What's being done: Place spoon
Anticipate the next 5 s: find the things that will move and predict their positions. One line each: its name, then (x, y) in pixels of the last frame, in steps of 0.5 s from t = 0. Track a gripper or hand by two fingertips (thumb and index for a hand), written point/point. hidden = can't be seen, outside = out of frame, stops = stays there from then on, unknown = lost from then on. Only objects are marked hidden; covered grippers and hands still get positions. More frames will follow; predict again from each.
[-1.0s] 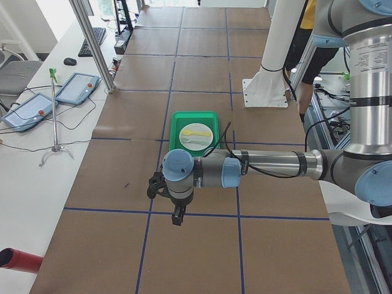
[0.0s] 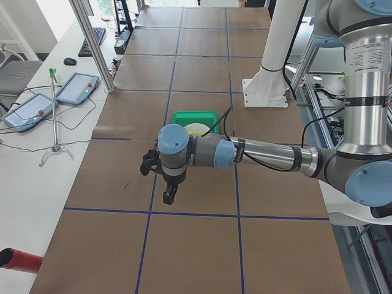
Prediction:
yellow plastic spoon: (196, 133) (196, 133) (196, 133) (196, 133) (196, 133) (196, 133) (196, 133) (196, 133) (197, 132) (195, 120) (195, 117)
robot gripper: (167, 204)/(170, 201) (173, 179)/(175, 176) (179, 153)/(180, 150) (184, 137)/(185, 135) (188, 137)/(189, 134) (192, 137)/(193, 134) (194, 137)/(194, 134) (194, 136)/(195, 134) (195, 134)/(195, 132) (195, 122)/(195, 120) (193, 118)/(193, 116)
hand on the left: outside outside outside outside outside (40, 10)/(40, 14) (49, 29)/(48, 33) (60, 49)/(58, 54) (70, 57)/(71, 62) stops
hand on the right: outside outside outside outside outside (64, 15)/(67, 17) (67, 25)/(71, 28) (70, 36)/(75, 39) (70, 36)/(75, 39) (70, 36)/(75, 39) (78, 33)/(84, 35)

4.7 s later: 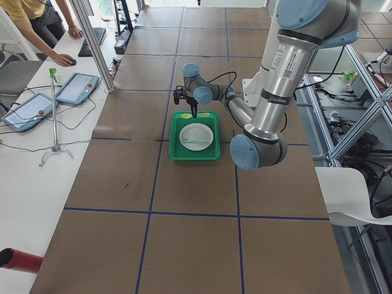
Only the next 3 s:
robot gripper: (194, 118)/(195, 116) (192, 119)/(193, 117) (190, 120)/(191, 117) (174, 146)/(175, 143) (159, 181)/(160, 178) (171, 204)/(172, 201) (183, 228)/(184, 224)
hand on the right: (70, 36)/(75, 39) (82, 31)/(88, 33) (94, 27)/(101, 28) (97, 28)/(104, 29) (96, 31)/(102, 32) (94, 31)/(99, 31) (92, 31)/(96, 31)

